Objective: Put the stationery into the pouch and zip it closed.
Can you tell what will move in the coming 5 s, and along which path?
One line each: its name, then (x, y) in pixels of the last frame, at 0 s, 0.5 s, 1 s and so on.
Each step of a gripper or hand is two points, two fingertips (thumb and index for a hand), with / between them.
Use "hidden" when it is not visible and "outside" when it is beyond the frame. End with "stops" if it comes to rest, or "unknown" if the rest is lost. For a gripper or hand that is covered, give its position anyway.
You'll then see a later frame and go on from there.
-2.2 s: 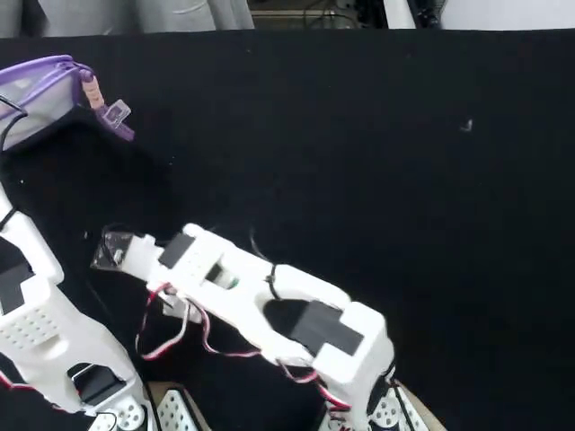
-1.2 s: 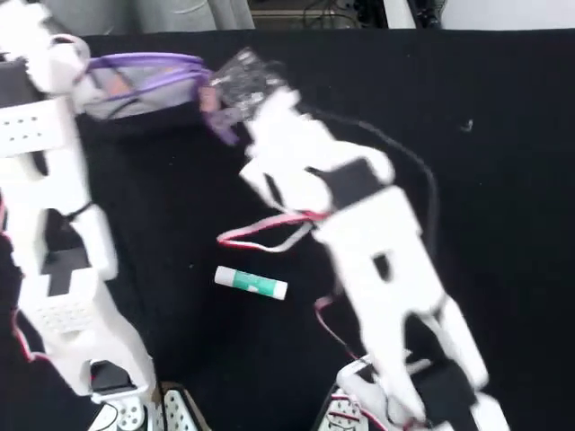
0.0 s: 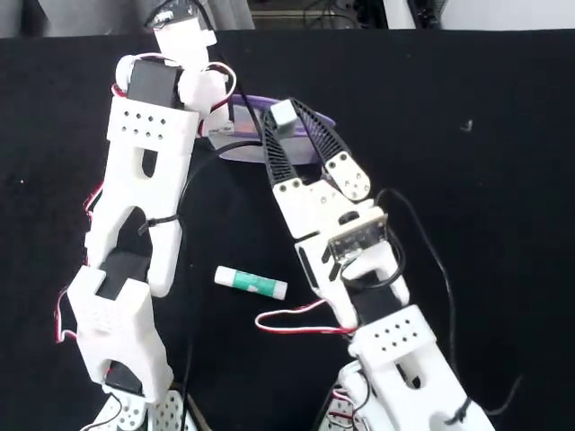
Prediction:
purple mesh zipper pouch: (268, 130) (258, 131) (248, 125) (237, 117) (178, 102) (100, 99) (76, 102) (74, 102) (124, 91) (196, 104) (255, 124)
white eraser: (284, 118) (273, 127) (256, 126) (239, 118) hidden hidden hidden hidden hidden hidden hidden
green and white glue stick: (251, 283) (251, 283) (251, 283) (251, 283) (251, 283) (251, 283) hidden hidden hidden hidden (335, 113)
left gripper: (225, 135)/(226, 130) (225, 135)/(226, 130) (214, 130)/(216, 125) (200, 124)/(202, 119) (139, 113)/(140, 108) (60, 117)/(62, 112) (38, 121)/(39, 116) (36, 121)/(38, 117) (83, 108)/(85, 104) (154, 115)/(155, 110) (213, 129)/(214, 125)
right gripper: (266, 112)/(290, 99) (255, 116)/(275, 103) (250, 124)/(285, 100) (247, 133)/(289, 101) (250, 166)/(288, 129) (226, 250)/(259, 210) (229, 291)/(244, 256) (235, 291)/(243, 269) (243, 237)/(254, 219) (282, 156)/(305, 141) (318, 87)/(354, 75)

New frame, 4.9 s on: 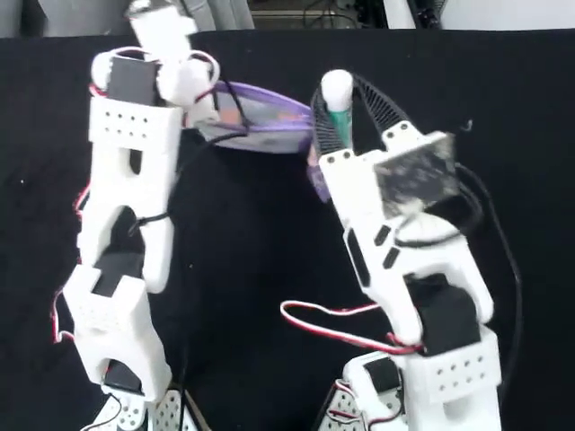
purple mesh zipper pouch: (255, 119) (257, 140) (261, 149) (257, 148) (254, 144) (250, 143) (247, 143) stops
green and white glue stick: (339, 115) (323, 104) (287, 135) (269, 146) (256, 139) (247, 137) (239, 136) (234, 135) stops
left gripper: (212, 125)/(214, 120) (215, 146)/(217, 142) (217, 150)/(218, 145) (217, 150)/(218, 145) (210, 145)/(212, 141) (205, 145)/(207, 141) (199, 145)/(201, 141) (196, 145)/(198, 141) (201, 147)/(202, 143) stops
right gripper: (320, 87)/(353, 75) (312, 84)/(357, 77) (281, 118)/(315, 107) (262, 136)/(294, 122) (242, 127)/(294, 100) (266, 146)/(318, 120) (289, 165)/(342, 140) (296, 179)/(349, 155) (291, 176)/(327, 157) (294, 165)/(317, 152) (296, 162)/(318, 150)

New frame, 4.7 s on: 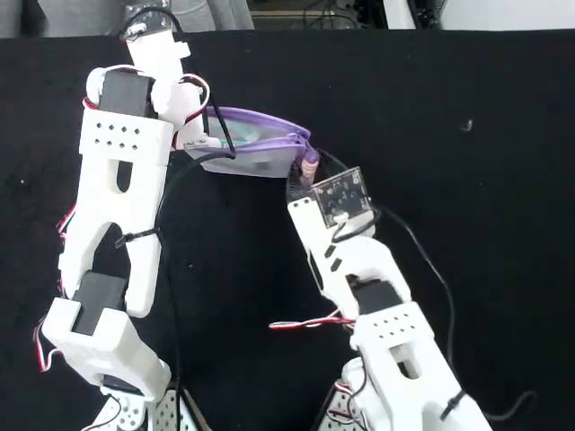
purple mesh zipper pouch: (245, 144) (245, 144) (245, 144) (246, 144) (247, 185) (249, 226) (250, 259) stops
green and white glue stick: (234, 136) (234, 136) (234, 136) (234, 136) (239, 193) (244, 250) (249, 296) stops
left gripper: (203, 148)/(205, 144) (203, 148)/(205, 144) (203, 148)/(205, 144) (203, 148)/(205, 144) (174, 118)/(195, 111) (145, 87)/(186, 78) (122, 80)/(176, 64) (121, 152)/(160, 117) (97, 160)/(123, 139) (95, 162)/(119, 144) (96, 167)/(121, 145)
right gripper: (295, 161)/(316, 149) (297, 163)/(320, 151) (297, 165)/(315, 157) (297, 165)/(314, 159) (324, 135)/(341, 126) (351, 105)/(367, 94) (370, 95)/(388, 79) (353, 166)/(381, 141) (313, 241)/(343, 218) (310, 266)/(339, 245) (311, 278)/(337, 258)

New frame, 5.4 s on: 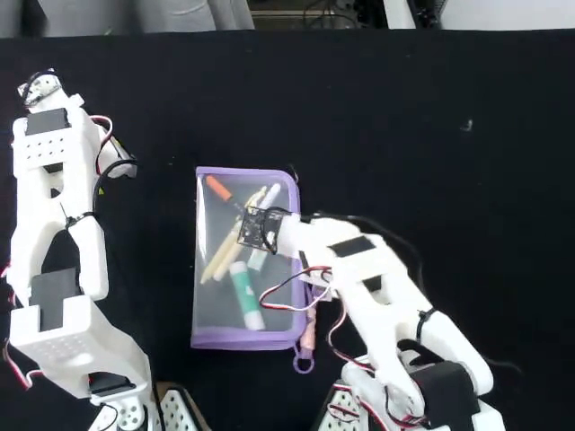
purple mesh zipper pouch: (248, 259) (243, 258) (251, 255) (257, 210) (241, 190) (238, 189) (277, 187) (315, 185) (290, 229) (259, 249) (253, 232)
white eraser: (261, 248) (258, 247) (260, 240) (258, 189) (239, 190) (234, 186) (272, 186) (310, 185) hidden hidden hidden
green and white glue stick: (247, 296) (240, 295) (248, 291) (284, 237) (270, 234) (261, 234) (302, 230) (343, 225) (297, 273) (237, 286) (206, 253)
left gripper: (101, 190)/(124, 149) (101, 190)/(124, 149) (101, 190)/(124, 149) (101, 190)/(124, 149) (101, 190)/(124, 149) (102, 186)/(128, 144) (117, 179)/(151, 145) (131, 172)/(173, 146) (134, 168)/(179, 145) (121, 169)/(165, 142) (101, 170)/(144, 138)
right gripper: (310, 283)/(322, 269) (310, 276)/(321, 264) (325, 186)/(338, 175) (363, 110)/(379, 101) (386, 83)/(401, 59) (397, 56)/(416, 25) (380, 32)/(402, 15) (362, 9)/(388, 4) (296, 33)/(313, 11) (251, 37)/(262, 13) (240, 6)/(255, 2)

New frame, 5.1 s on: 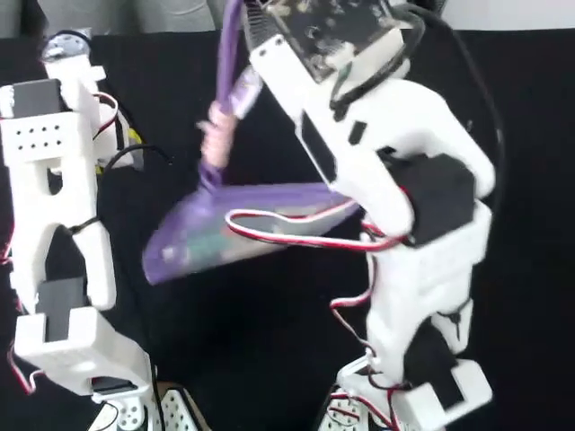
purple mesh zipper pouch: (252, 229) (252, 212) (251, 198) (253, 182) (276, 141) (266, 147) (273, 145) (275, 145) (279, 144) (261, 156) (228, 171)
white eraser: hidden hidden hidden (291, 208) (283, 180) hidden (285, 180) (282, 181) (280, 181) hidden hidden
green and white glue stick: (199, 247) (197, 212) (194, 185) (207, 174) (287, 115) hidden (287, 117) (275, 119) (288, 117) (265, 122) (253, 127)
left gripper: (97, 171)/(140, 137) (115, 169)/(158, 138) (124, 165)/(169, 138) (111, 155)/(164, 135) (147, 145)/(201, 140) (188, 131)/(240, 129) (225, 125)/(274, 127) (243, 128)/(290, 131) (244, 135)/(287, 136) (239, 146)/(262, 153) (211, 174)/(227, 177)

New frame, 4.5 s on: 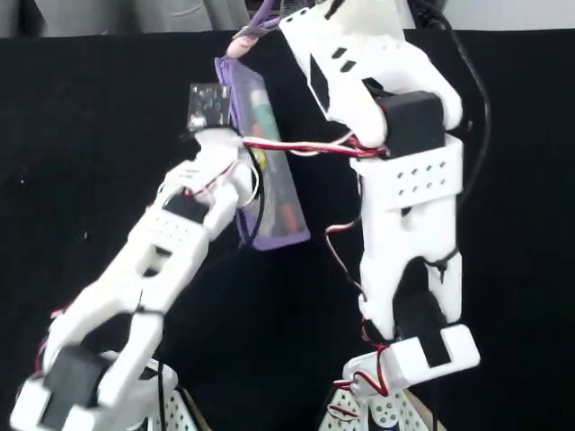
purple mesh zipper pouch: (261, 156) (228, 171) (210, 175) (211, 189) (218, 207) (214, 212) (235, 203) (256, 194) (268, 189) (259, 188) (289, 147)
green and white glue stick: (265, 122) (253, 127) (234, 130) hidden (244, 164) (236, 172) (265, 185) (294, 197) (313, 202) (299, 169) (300, 117)
left gripper: (239, 146)/(262, 153) (211, 174)/(227, 177) (190, 187)/(202, 190) (194, 199)/(207, 204) (201, 207)/(215, 210) (194, 202)/(206, 206) (193, 195)/(215, 199) (192, 188)/(224, 193) (191, 182)/(232, 188) stops
human hand: outside outside outside (485, 427)/(492, 409) (415, 381)/(426, 420) (381, 381)/(392, 418) outside outside outside outside outside

